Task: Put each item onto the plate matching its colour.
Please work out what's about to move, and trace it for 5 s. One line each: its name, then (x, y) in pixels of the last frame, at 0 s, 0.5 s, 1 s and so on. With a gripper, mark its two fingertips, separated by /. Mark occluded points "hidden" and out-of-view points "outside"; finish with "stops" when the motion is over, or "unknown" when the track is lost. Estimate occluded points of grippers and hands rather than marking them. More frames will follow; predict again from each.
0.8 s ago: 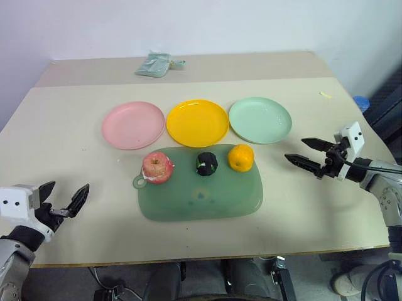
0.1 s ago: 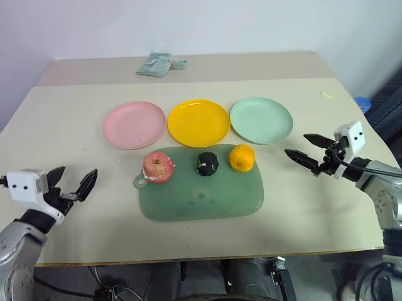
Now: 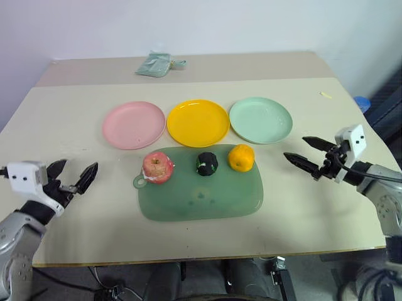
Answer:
red apple: (158, 167) (158, 168) (151, 152) (134, 129) (128, 124) stops
dark green round fruit: (207, 164) (207, 164) (207, 164) (207, 164) (207, 164) (205, 166) (211, 159) (231, 145) (252, 132) (260, 127) (260, 127)
yellow-orange citrus fruit: (241, 158) (241, 158) (241, 158) (241, 158) (241, 158) (241, 158) (240, 157) (240, 156) (239, 155) (216, 135) (202, 127)
left gripper: (67, 159)/(97, 162) (121, 157)/(143, 172) (142, 141)/(161, 158) (125, 117)/(146, 125) (107, 110)/(132, 119) (123, 141)/(145, 160) (143, 166)/(161, 189) (149, 170)/(167, 194) (156, 174)/(173, 199) (135, 167)/(156, 187) (94, 164)/(122, 175)
right gripper: (301, 138)/(283, 153) (273, 159)/(258, 182) (253, 170)/(240, 198) (245, 155)/(231, 183) (219, 144)/(204, 170) (202, 149)/(189, 170) (208, 151)/(196, 166) (222, 148)/(208, 164) (236, 145)/(220, 162) (217, 125)/(202, 141) (234, 116)/(219, 134)

